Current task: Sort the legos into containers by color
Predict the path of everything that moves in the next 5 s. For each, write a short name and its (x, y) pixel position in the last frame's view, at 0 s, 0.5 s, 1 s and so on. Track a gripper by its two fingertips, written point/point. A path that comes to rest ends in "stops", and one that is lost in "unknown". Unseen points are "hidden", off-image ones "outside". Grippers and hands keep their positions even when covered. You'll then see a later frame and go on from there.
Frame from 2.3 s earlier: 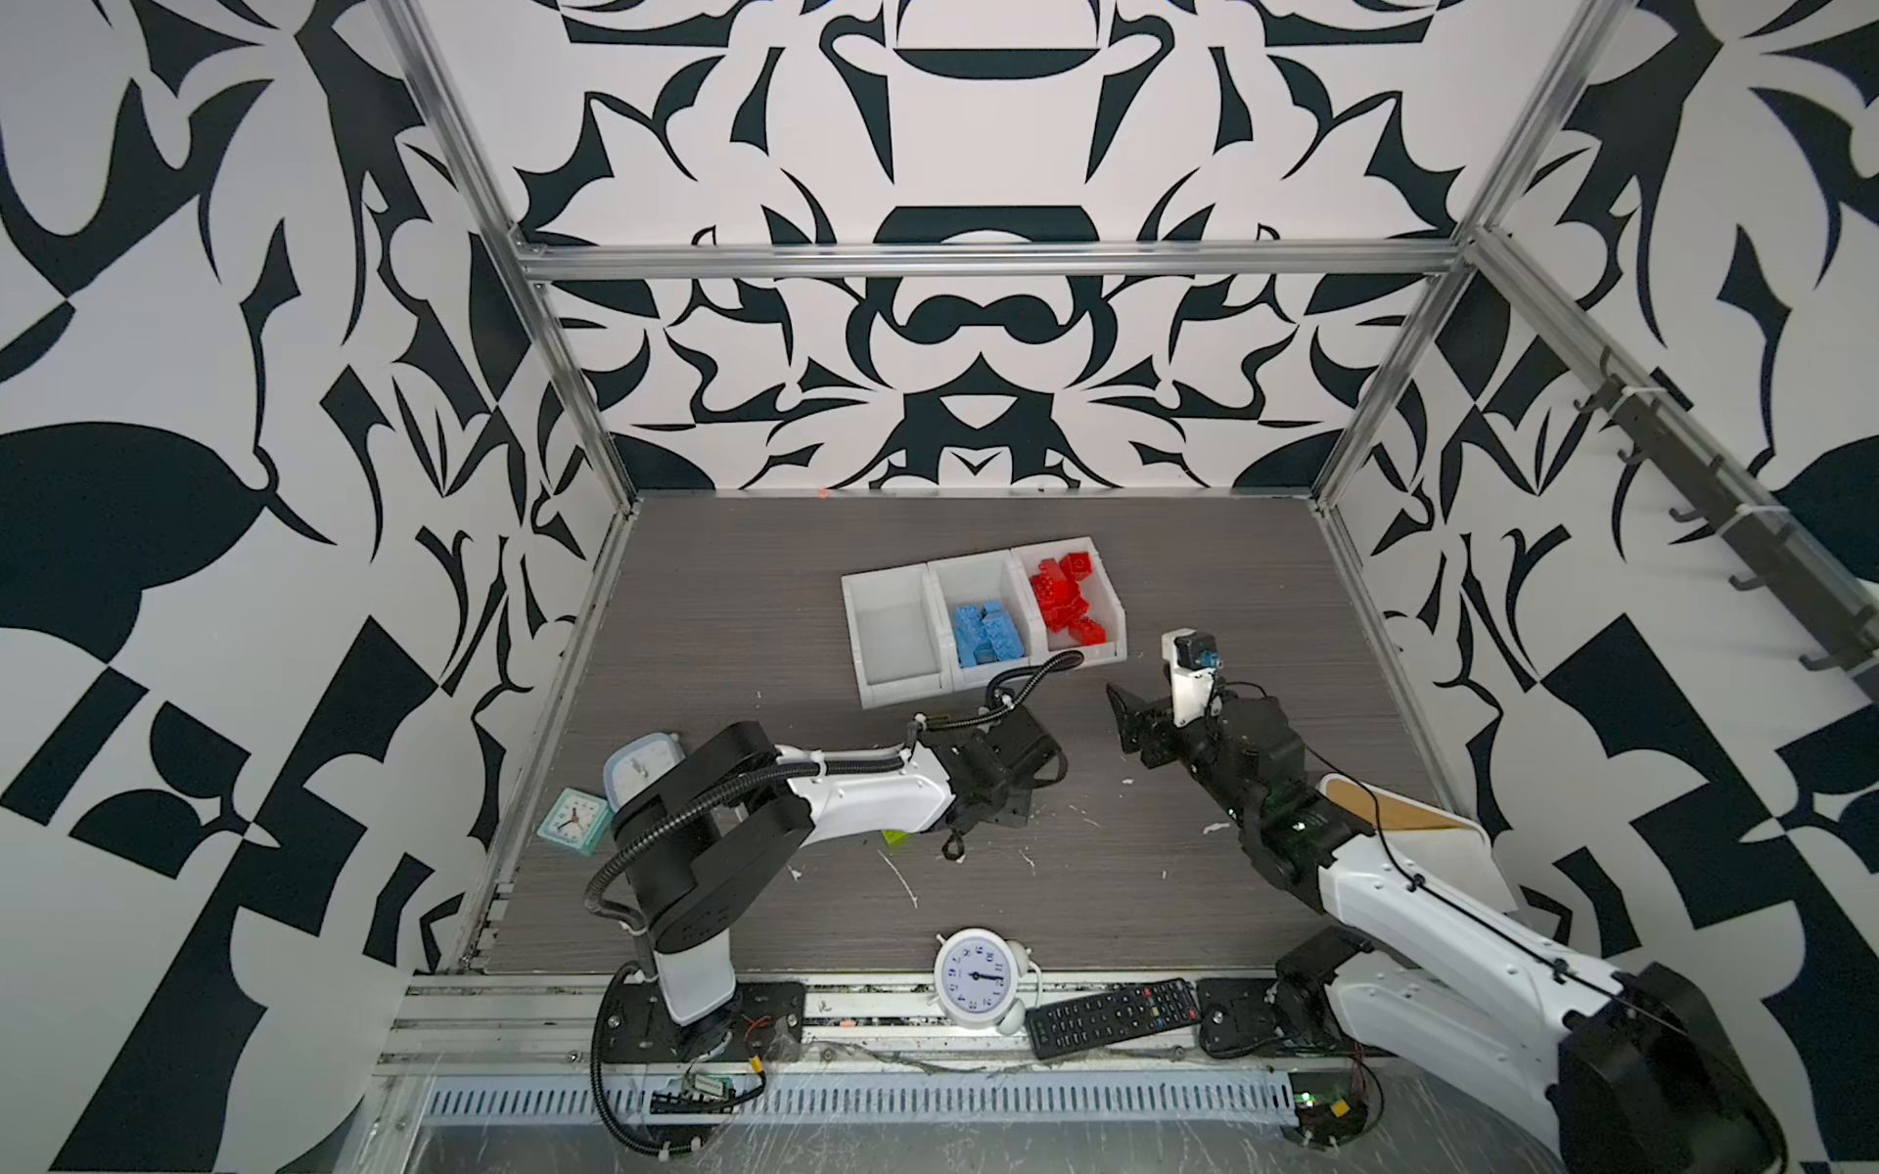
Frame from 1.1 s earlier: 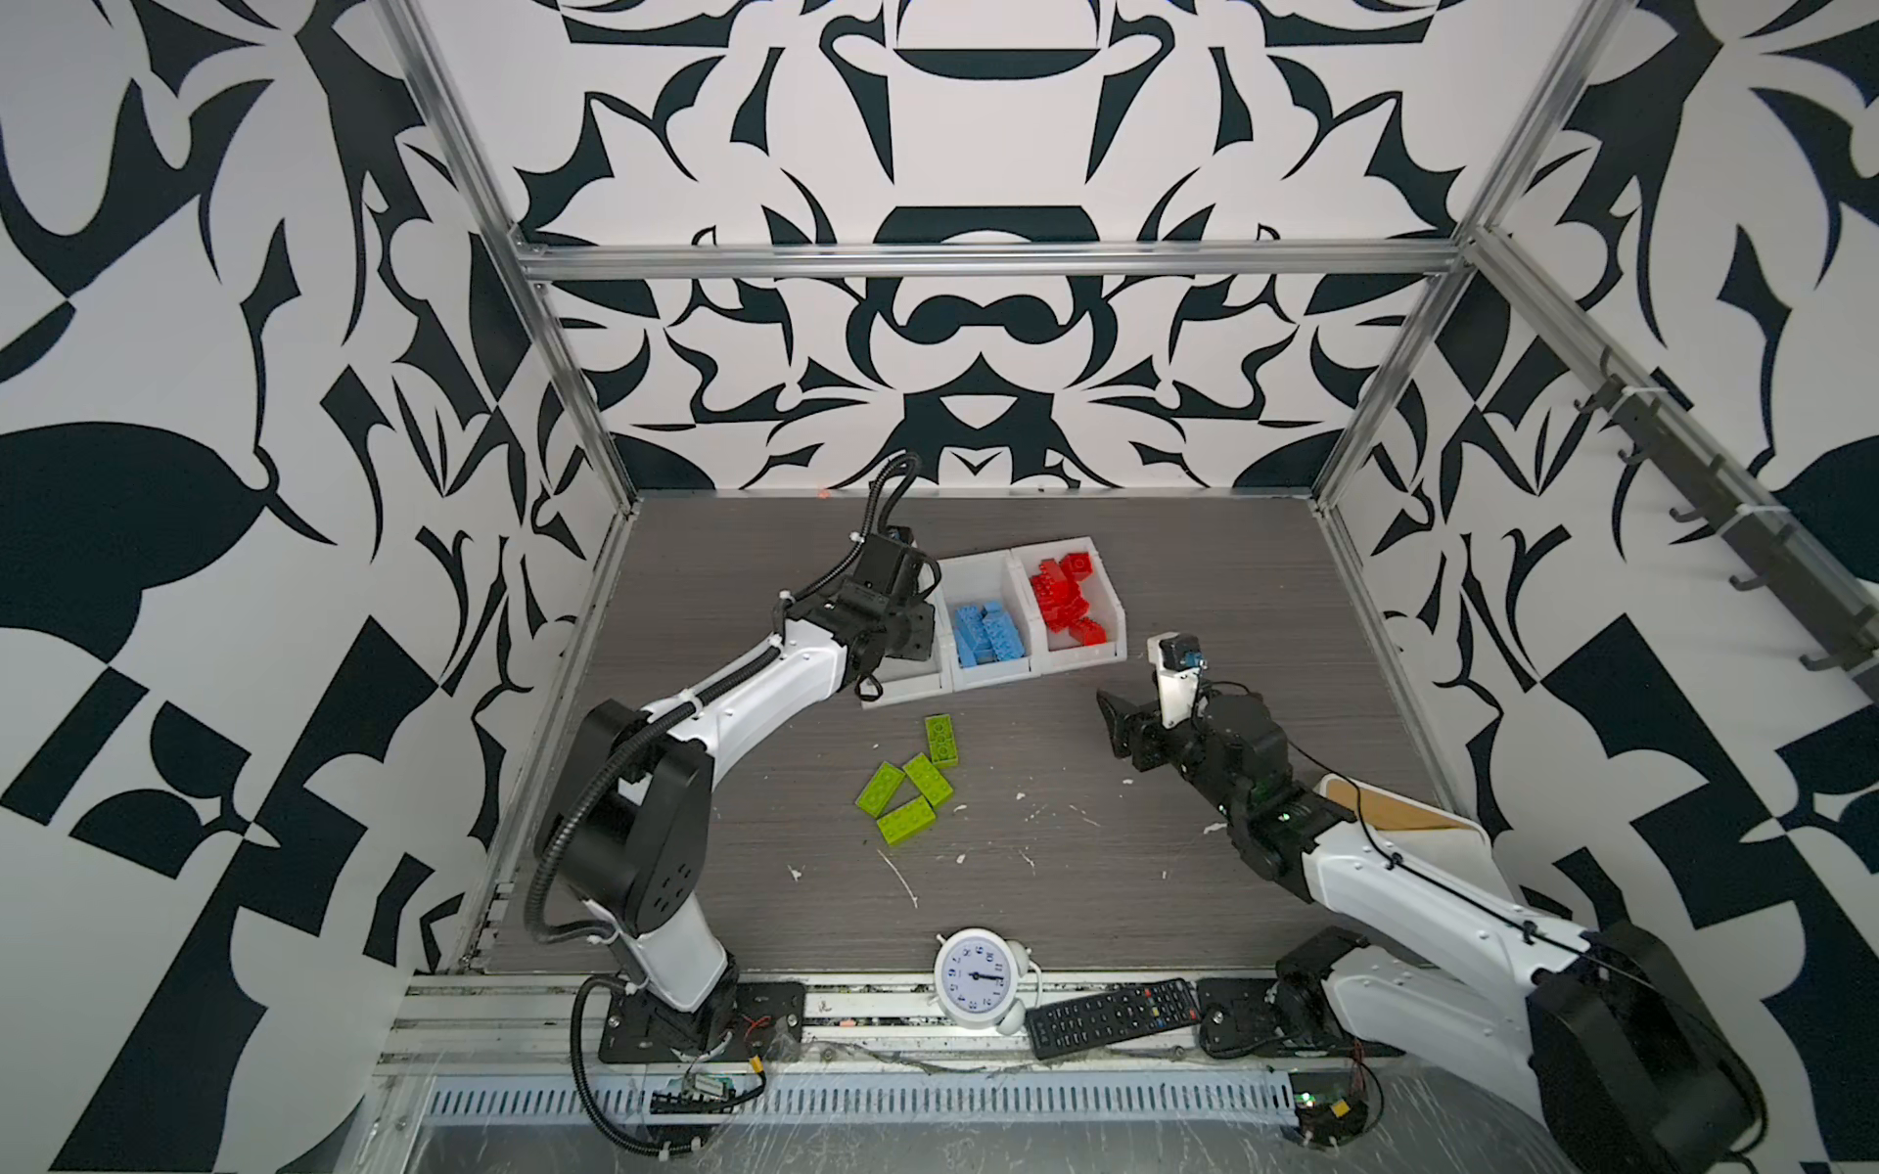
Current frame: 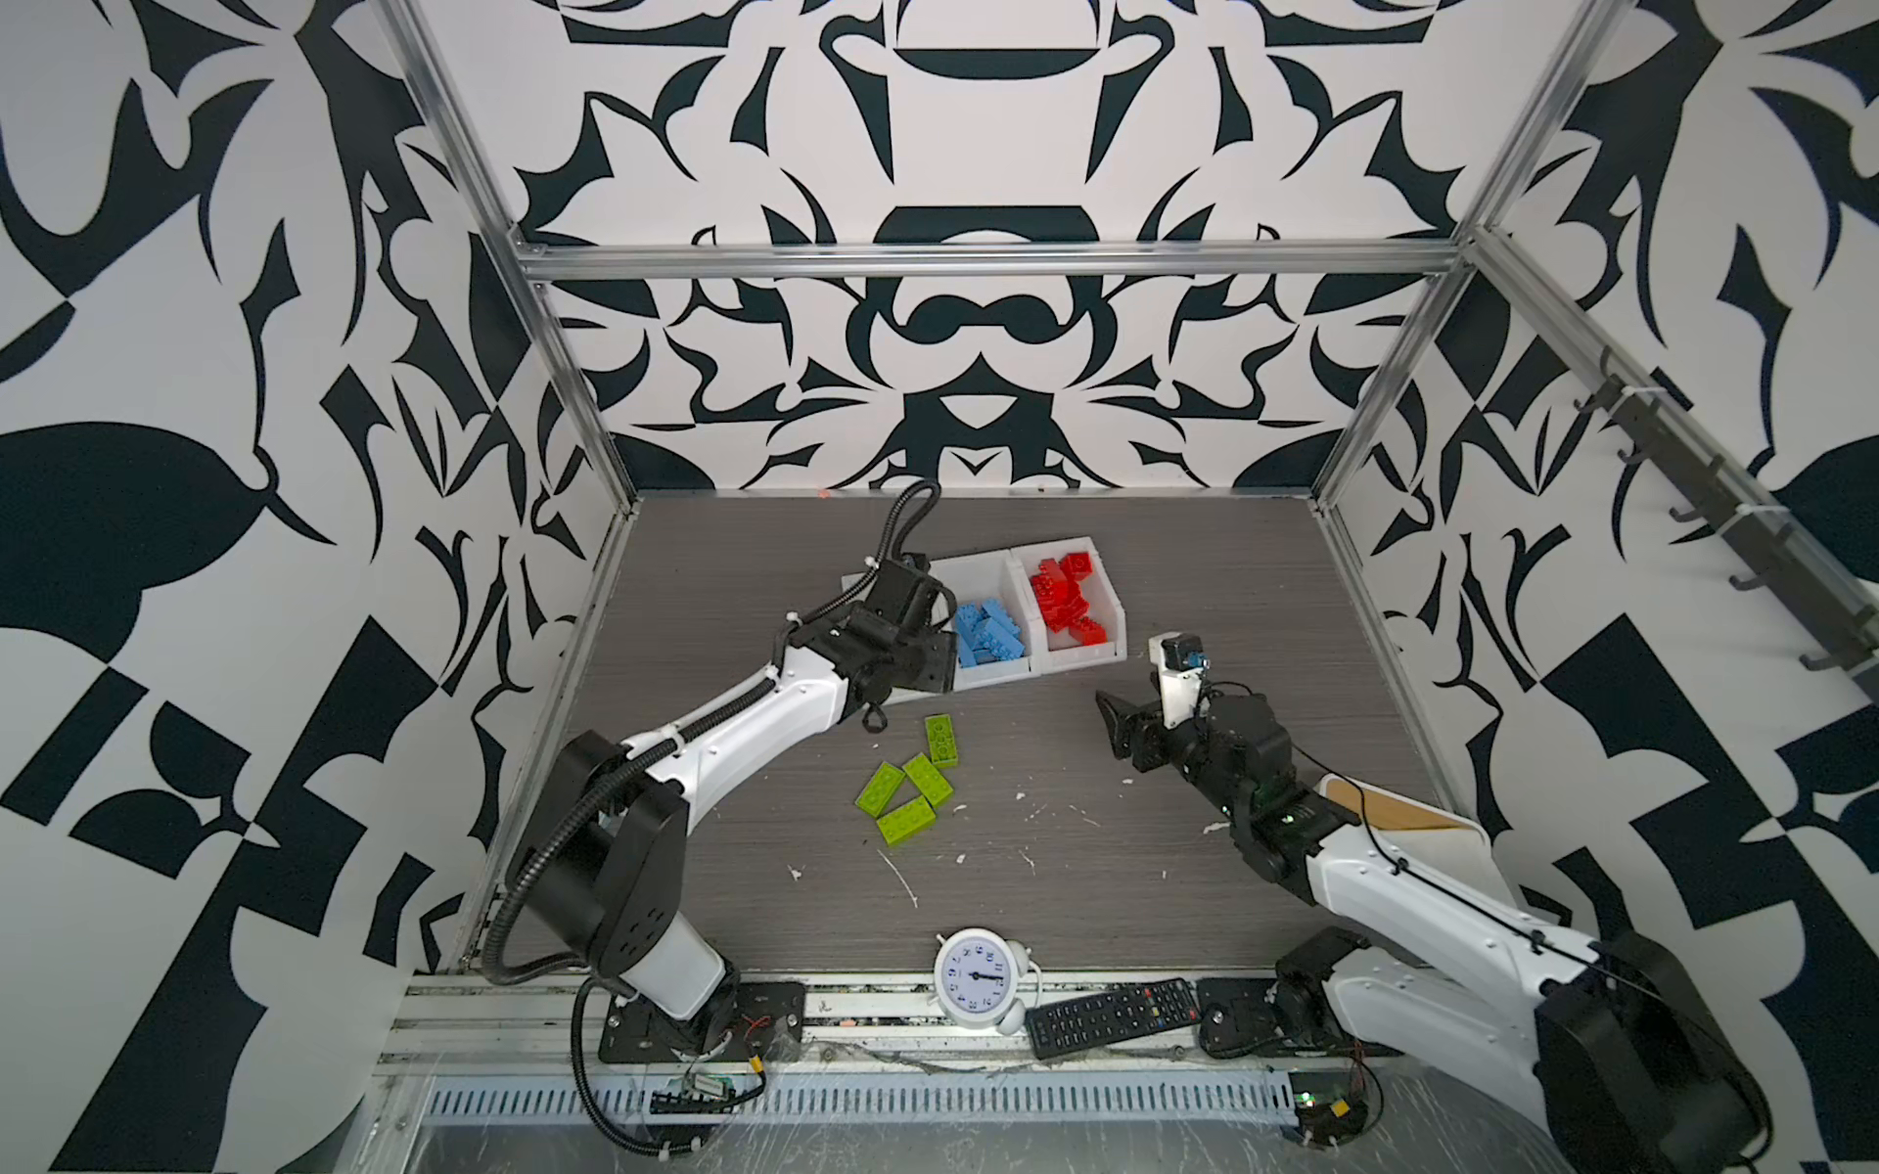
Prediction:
green lego brick: (939, 740) hidden hidden hidden hidden hidden hidden hidden hidden (884, 640) (884, 640)
robot's left gripper: (903, 651)/(952, 658) (922, 719)/(971, 726) (927, 731)/(973, 737) (929, 736)/(968, 741) (936, 734)/(961, 737) (940, 713)/(965, 716) (895, 654)/(921, 656) (885, 611)/(908, 611) (886, 610)/(909, 609) (873, 602)/(915, 601) (827, 681)/(876, 679)
robot's right gripper: (1097, 695)/(1149, 678) (1094, 698)/(1145, 681) (1092, 700)/(1143, 683) (1089, 701)/(1140, 683) (1089, 701)/(1139, 683) (1088, 701)/(1138, 684) (1087, 701)/(1137, 684) (1080, 705)/(1129, 687) (1081, 702)/(1130, 683) (1082, 699)/(1132, 680) (996, 742)/(1037, 703)

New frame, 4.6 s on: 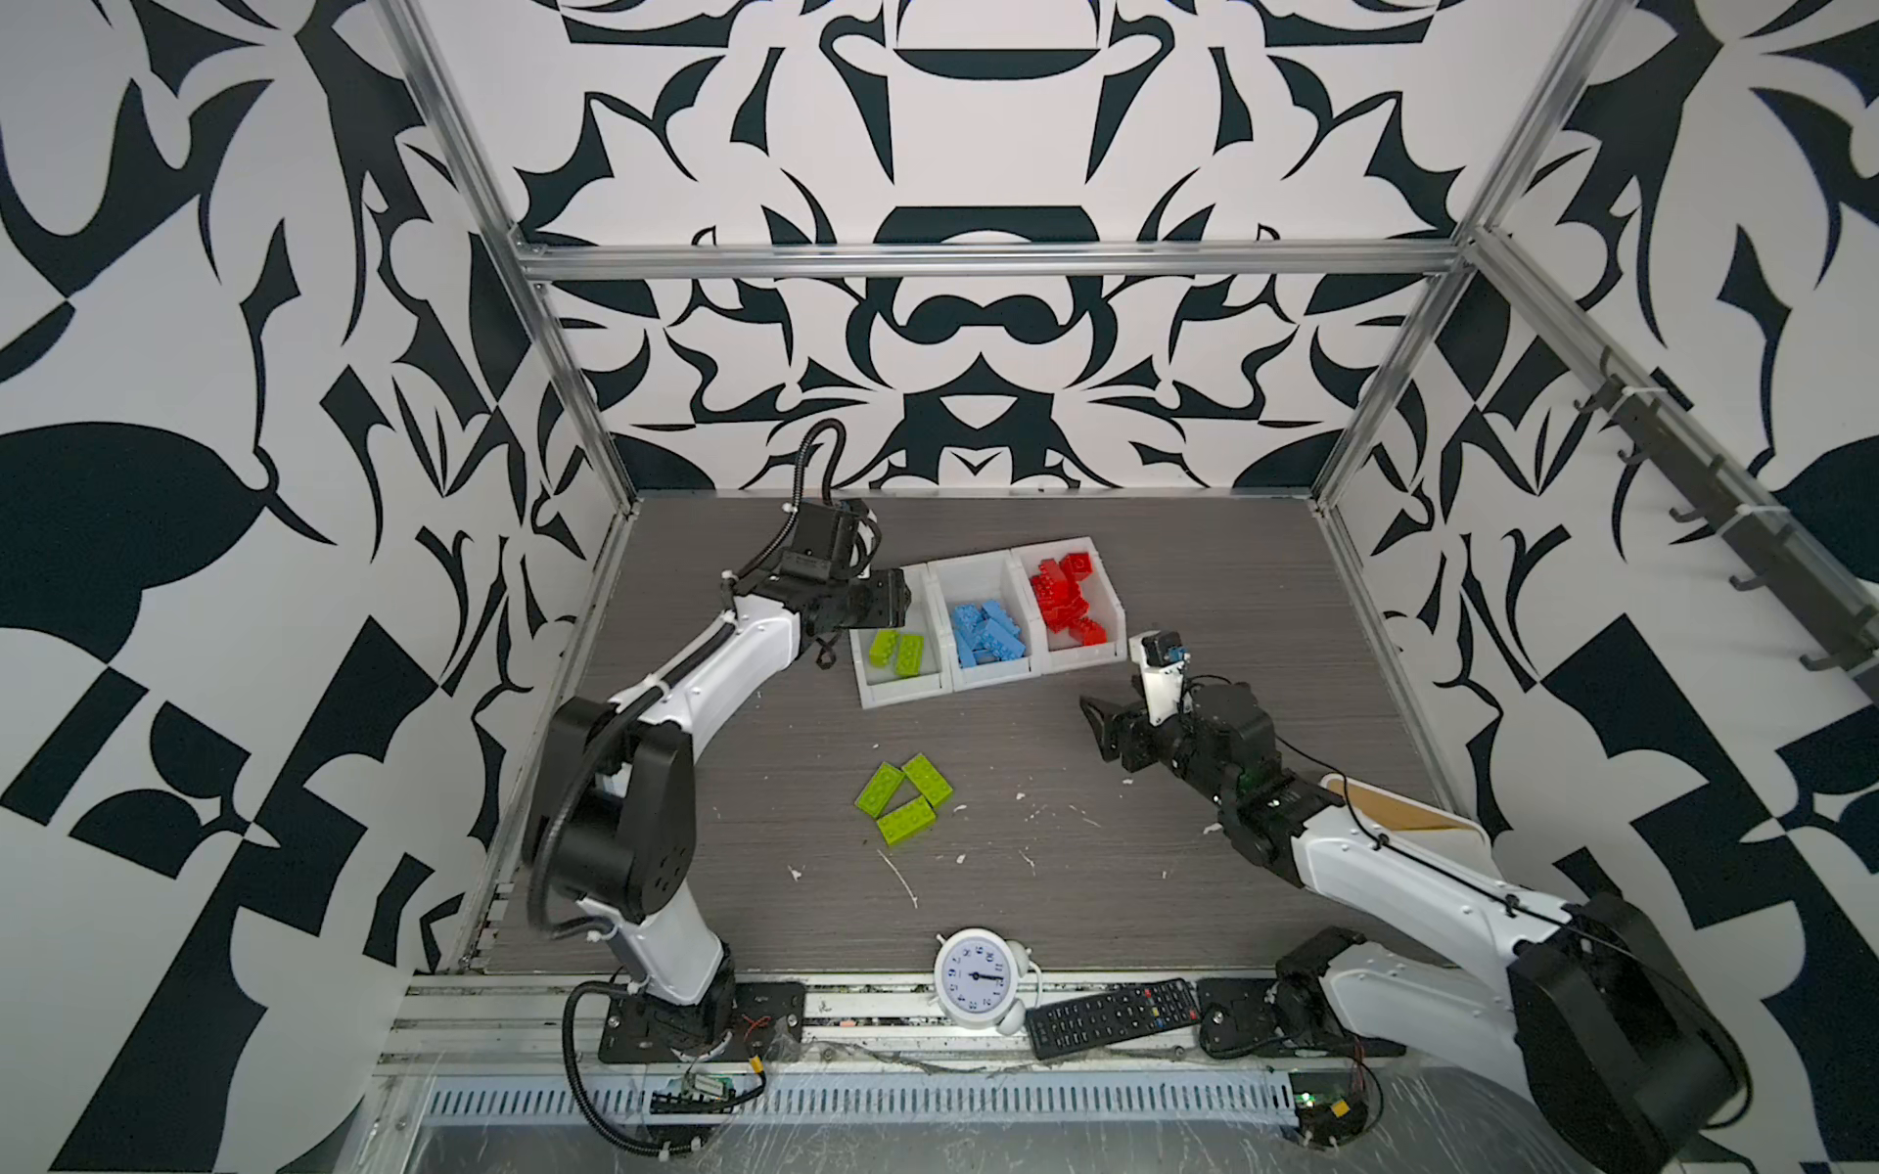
robot's left gripper: (867, 599)/(911, 598) (815, 697)/(867, 695) (803, 687)/(866, 687) (791, 701)/(863, 701) (792, 699)/(864, 699) (788, 697)/(861, 696) (786, 695)/(859, 694) (782, 694)/(856, 692) (775, 697)/(848, 691) stops
robot's right gripper: (1081, 700)/(1129, 682) (964, 752)/(1003, 710) (914, 788)/(951, 750) (913, 781)/(947, 752) (915, 772)/(939, 753) (909, 747)/(937, 727) (913, 784)/(947, 755) (923, 775)/(943, 758) (911, 735)/(931, 721) (886, 647)/(908, 637) (890, 628)/(912, 619)

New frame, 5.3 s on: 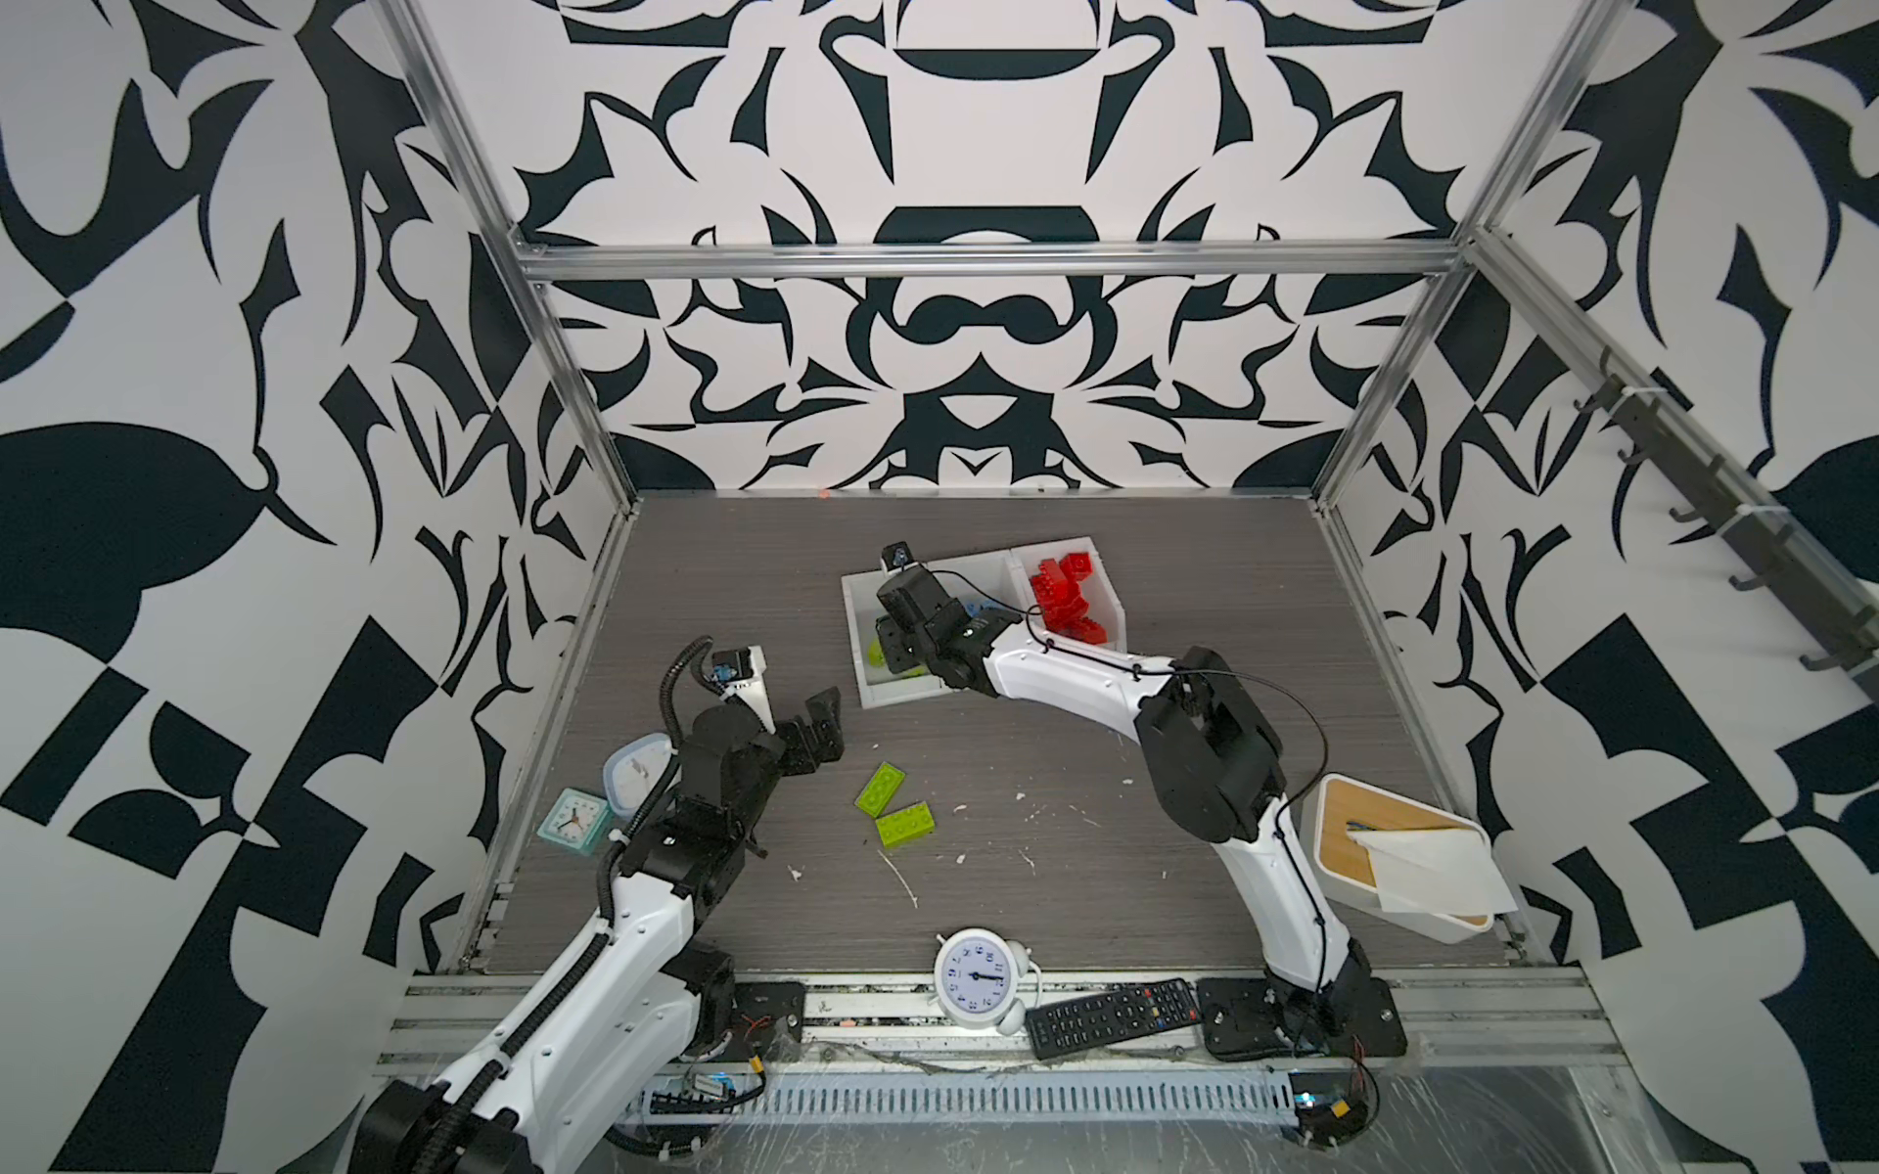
robot's right gripper: (886, 628)/(917, 617) (868, 658)/(919, 632) (890, 775)/(946, 739) (906, 798)/(969, 763) (898, 815)/(960, 779) (873, 834)/(934, 795) (881, 840)/(938, 803) (887, 831)/(930, 804) (893, 779)/(938, 753) (867, 725)/(911, 702) (852, 671)/(896, 652)

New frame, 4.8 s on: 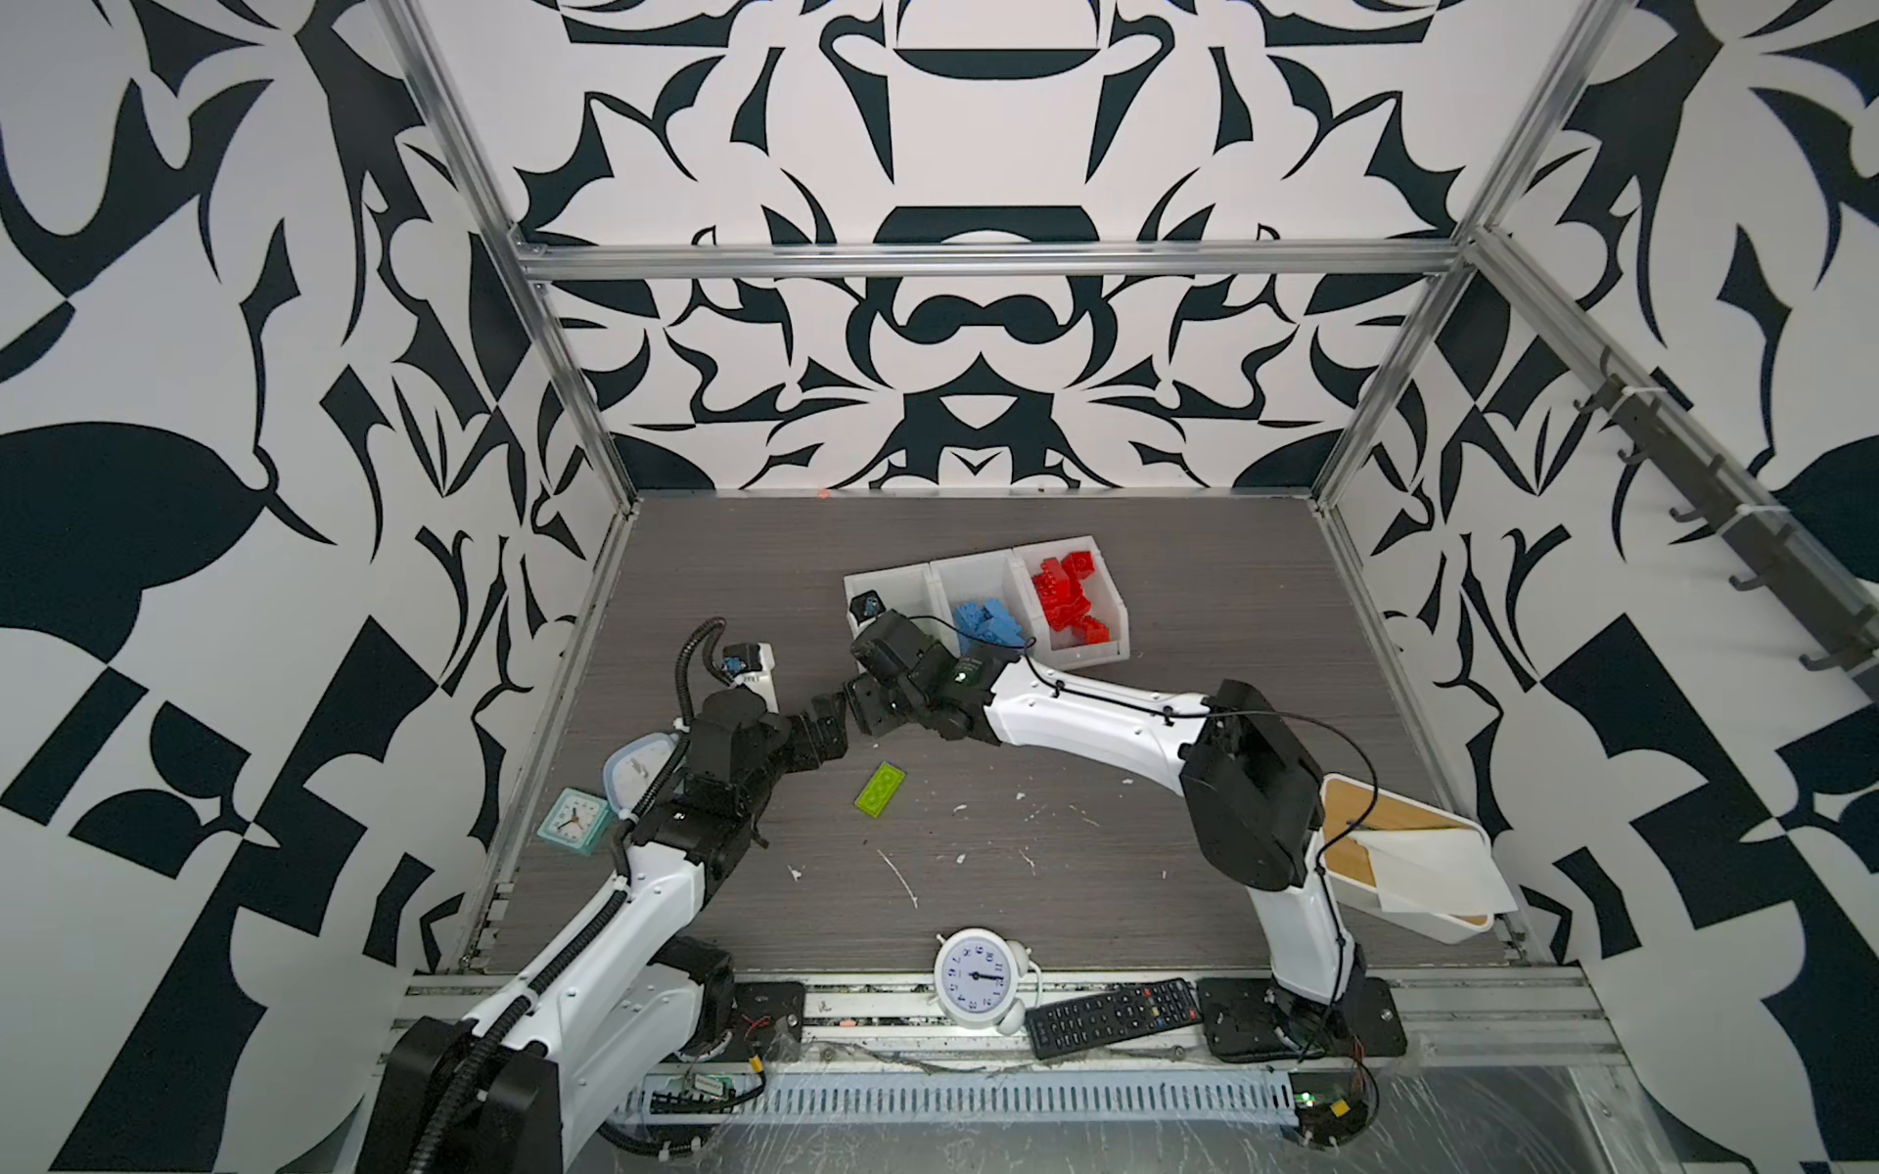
robot's right gripper: (852, 696)/(896, 675) (857, 643)/(900, 627) (863, 627)/(912, 611) (875, 649)/(931, 624) (869, 781)/(920, 735) (866, 807)/(922, 770) (852, 813)/(908, 775) (849, 809)/(898, 771) (859, 805)/(899, 770) (869, 736)/(912, 704) (874, 619)/(921, 598)

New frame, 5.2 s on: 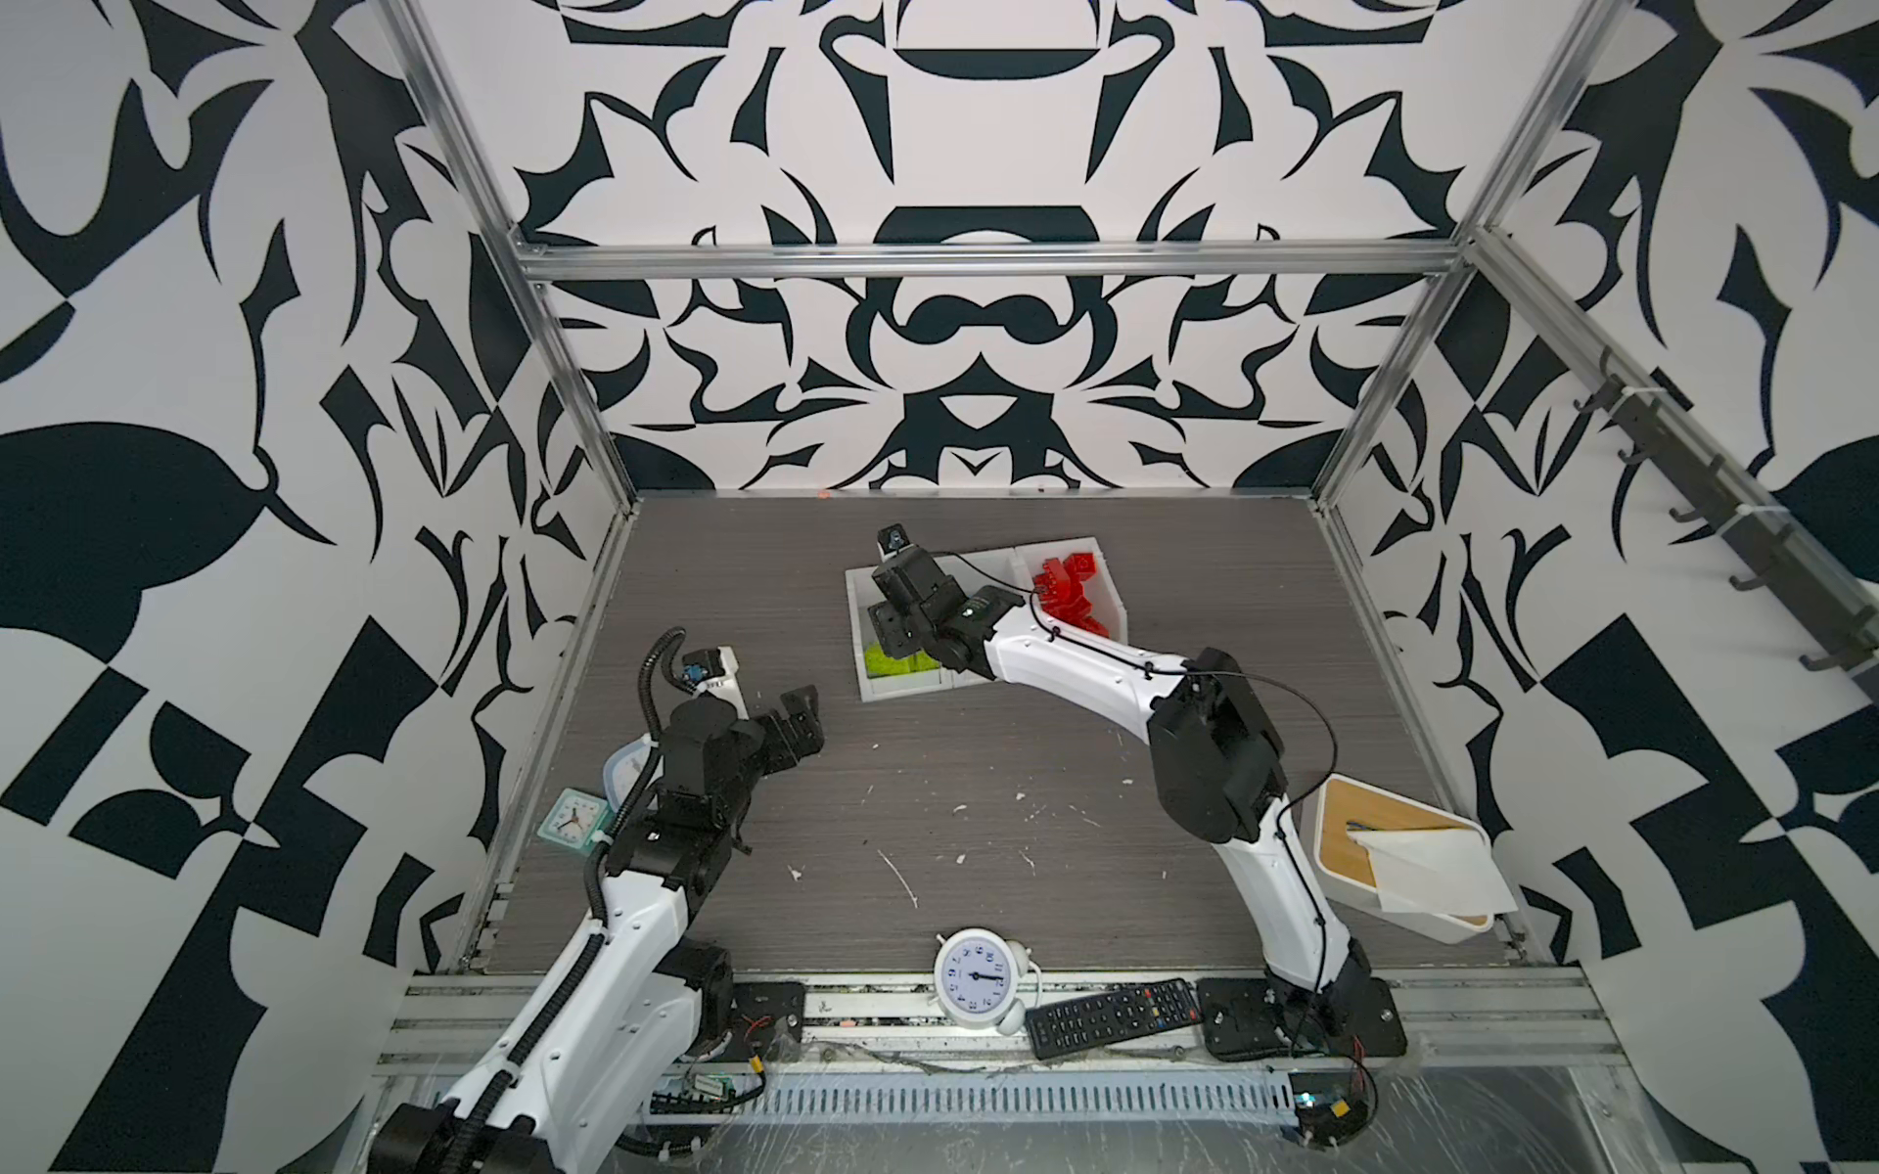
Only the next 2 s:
robot's left gripper: (744, 711)/(813, 690) (745, 712)/(815, 691) (717, 702)/(792, 683) (704, 686)/(781, 677) (711, 685)/(786, 682)
robot's right gripper: (881, 617)/(928, 598) (867, 617)/(920, 598) (881, 612)/(950, 585) (1185, 649)/(1274, 650) (1218, 698)/(1297, 707)

